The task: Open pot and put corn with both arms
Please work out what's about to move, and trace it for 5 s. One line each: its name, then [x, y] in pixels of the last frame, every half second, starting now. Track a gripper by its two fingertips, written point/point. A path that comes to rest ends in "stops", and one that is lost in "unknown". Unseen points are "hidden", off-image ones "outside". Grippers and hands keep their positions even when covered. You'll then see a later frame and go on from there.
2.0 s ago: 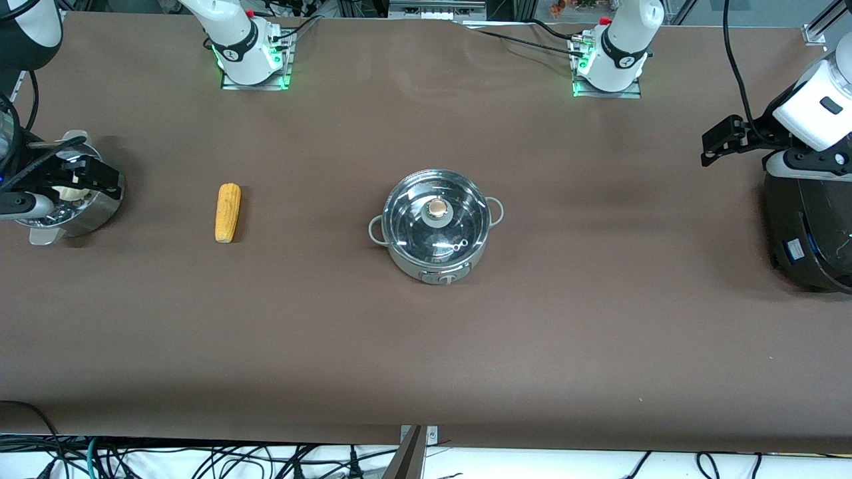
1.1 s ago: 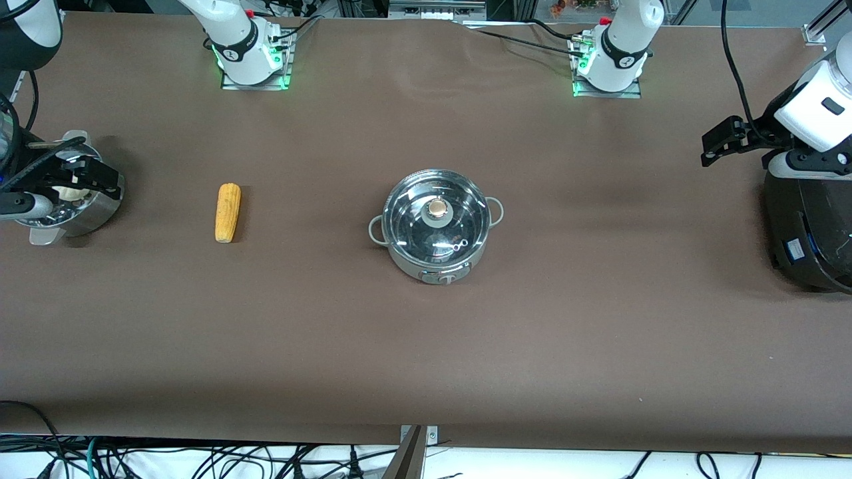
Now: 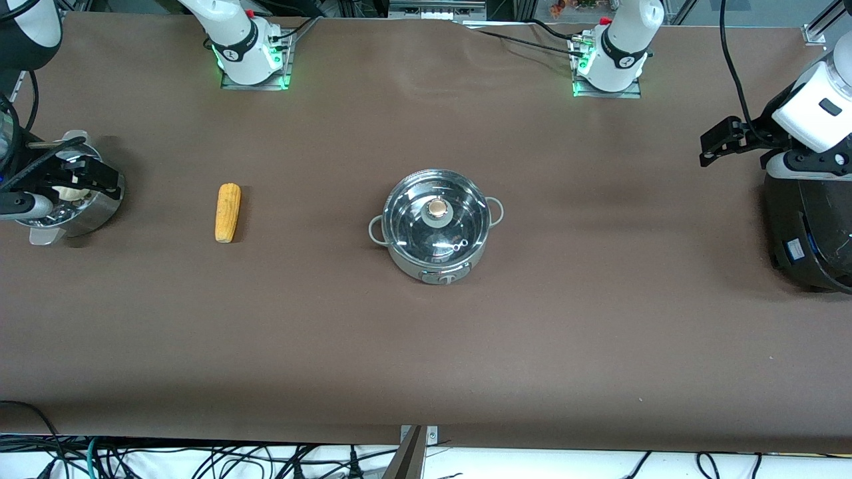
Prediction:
yellow corn cob: [228, 213] [228, 213] [228, 213] [228, 213] [228, 213] [228, 213] [228, 213] [228, 213] [228, 214] [221, 210] [302, 186]
glass pot lid with knob: [435, 216] [435, 216] [435, 216] [435, 216] [435, 216] [435, 216] [435, 216] [470, 210] [546, 213] [609, 234] [606, 240]
robot's left gripper: [704, 161]/[760, 163] [677, 160]/[733, 165] [584, 167]/[635, 172] [457, 191]/[503, 188] [418, 195]/[459, 196] [422, 202]/[454, 204] [426, 205]/[447, 207] [442, 198]/[465, 199] [540, 191]/[566, 190] [609, 225]/[633, 229] [604, 230]/[623, 233]
robot's right gripper: [60, 198]/[116, 195] [68, 200]/[123, 196] [107, 215]/[156, 210] [142, 225]/[185, 221] [178, 229]/[216, 224] [198, 222]/[233, 218] [205, 217]/[239, 213] [212, 216]/[244, 214] [224, 216]/[239, 214] [213, 214]/[227, 212] [297, 190]/[312, 189]

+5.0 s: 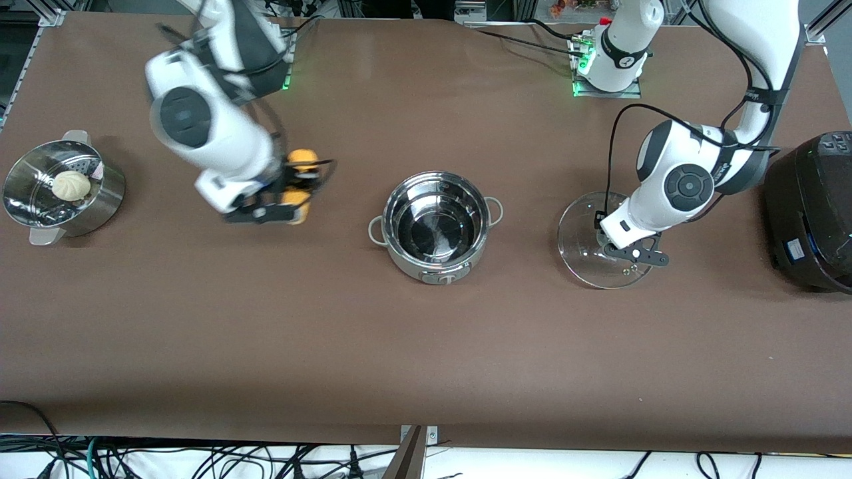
yellow corn cob: [300, 186] [410, 194] [422, 208] [431, 221] [431, 223] [427, 228] [422, 226] stops
robot's left gripper: [604, 230]/[624, 234] [600, 226]/[626, 231] [618, 214]/[659, 221] [676, 149]/[733, 154] [691, 148]/[749, 146] [681, 156]/[737, 156] stops
robot's right gripper: [294, 191]/[308, 190] [403, 182]/[417, 183] [415, 203]/[428, 204] [424, 206]/[437, 206] [423, 209]/[440, 210] [417, 205]/[452, 207] [377, 222]/[418, 223] [265, 245]/[312, 248] [125, 222]/[178, 228] [56, 203]/[105, 208] [48, 183]/[103, 187]

